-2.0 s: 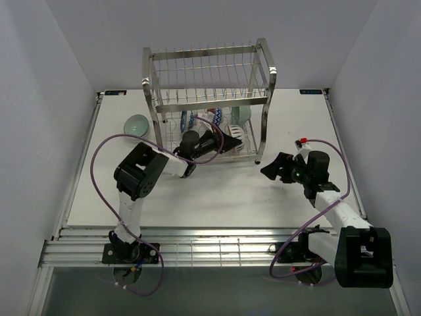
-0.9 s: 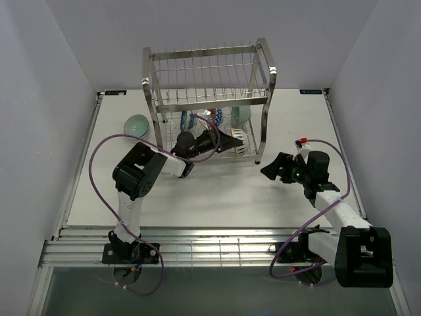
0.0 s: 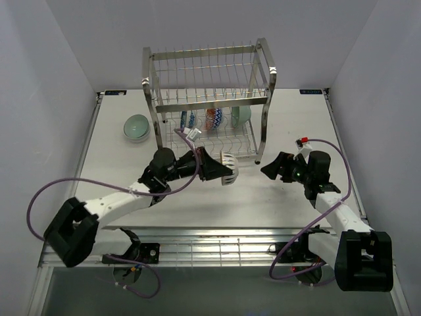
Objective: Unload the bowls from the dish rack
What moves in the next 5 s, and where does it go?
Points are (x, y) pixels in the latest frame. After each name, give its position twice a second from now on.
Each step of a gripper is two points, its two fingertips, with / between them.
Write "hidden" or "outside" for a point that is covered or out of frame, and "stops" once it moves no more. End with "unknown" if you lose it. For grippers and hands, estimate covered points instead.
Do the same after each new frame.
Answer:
white bowl with dark stripes: (229, 169) (166, 180) hidden hidden (120, 124) (131, 126) stops
robot's left gripper: (232, 170)/(232, 170) (180, 175)/(180, 175) (147, 160)/(147, 160) (114, 125)/(115, 124) (129, 115)/(129, 114) (143, 118)/(143, 118) (143, 123)/(145, 122) (141, 123)/(148, 120) (131, 117)/(142, 113) (139, 142)/(149, 138) (143, 138)/(151, 133)

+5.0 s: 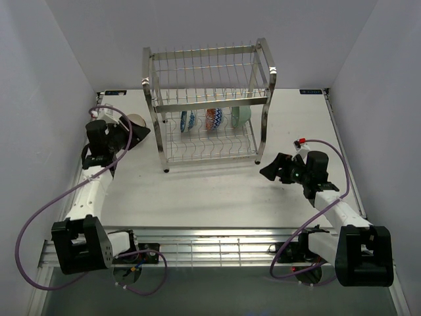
robot's left gripper: (142, 134)/(149, 129) (160, 122)/(164, 117) (173, 127)/(177, 123) (180, 127)/(183, 125) (184, 127)/(188, 126) (186, 121)/(190, 119) (191, 120)/(192, 119) (190, 118)/(190, 118) (188, 119)/(189, 119) (188, 120)/(188, 120) (185, 121)/(185, 120)

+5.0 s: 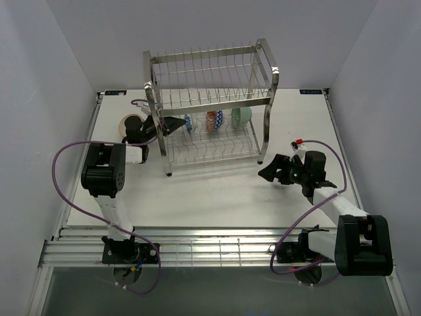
blue floral bowl: (188, 124) (184, 123) (177, 124) (160, 120) (137, 115) (123, 128) (127, 126) (133, 122) stops
robot's left gripper: (185, 121)/(185, 120) (181, 119)/(181, 118) (172, 119)/(172, 119) (160, 114)/(160, 114) (142, 110)/(143, 109) (130, 118)/(131, 118) (133, 117)/(134, 117) (143, 117)/(144, 117) (145, 119)/(145, 119) (142, 124)/(152, 123) (133, 117)/(146, 115)

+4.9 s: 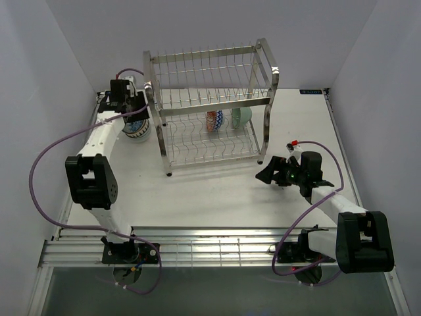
robot's left gripper: (135, 118)/(147, 116) (131, 130)/(142, 126) (141, 147)/(152, 146) (166, 164)/(174, 166) (201, 166)/(210, 169) (213, 151)/(223, 154) (209, 132)/(219, 133) (213, 123)/(222, 124) (215, 121)/(223, 122) (217, 118)/(223, 118) (222, 118)/(222, 118)
robot's right gripper: (256, 175)/(270, 177) (256, 175)/(271, 176) (261, 169)/(274, 170) (262, 171)/(274, 173) (260, 167)/(276, 169) (260, 168)/(276, 170) (258, 171)/(273, 173) stops

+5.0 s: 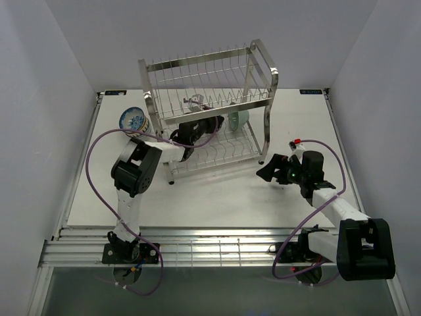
blue zigzag bowl with red interior: (211, 119) (212, 122) (217, 123) (218, 129) (219, 138) (223, 156) (197, 171) (142, 162) (129, 179) (124, 172) (127, 169)
robot's left gripper: (222, 118)/(222, 118) (219, 119)/(219, 119) (224, 120)/(224, 120) (224, 126)/(224, 126) (226, 135)/(226, 135) (229, 155)/(229, 155) (210, 180)/(210, 180) (152, 161)/(152, 161) (144, 174)/(144, 174) (136, 167)/(136, 167) (136, 160)/(136, 160)

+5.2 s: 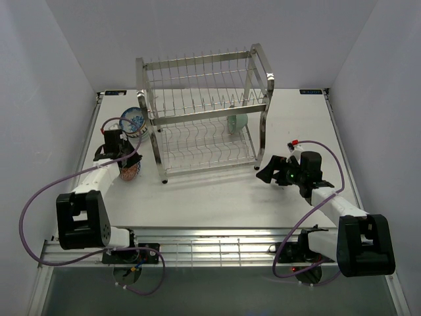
blue zigzag bowl with red interior: (129, 168) (134, 166) (137, 162) stops
robot's left gripper: (139, 158)/(139, 158) (140, 162)/(146, 158) (137, 158)/(148, 151) (134, 147)/(144, 142) (148, 156)/(155, 155) (186, 161)/(191, 164) (218, 173)/(227, 178) (227, 147)/(238, 149) (228, 129)/(237, 129) (232, 124)/(242, 125) (242, 121)/(244, 121)

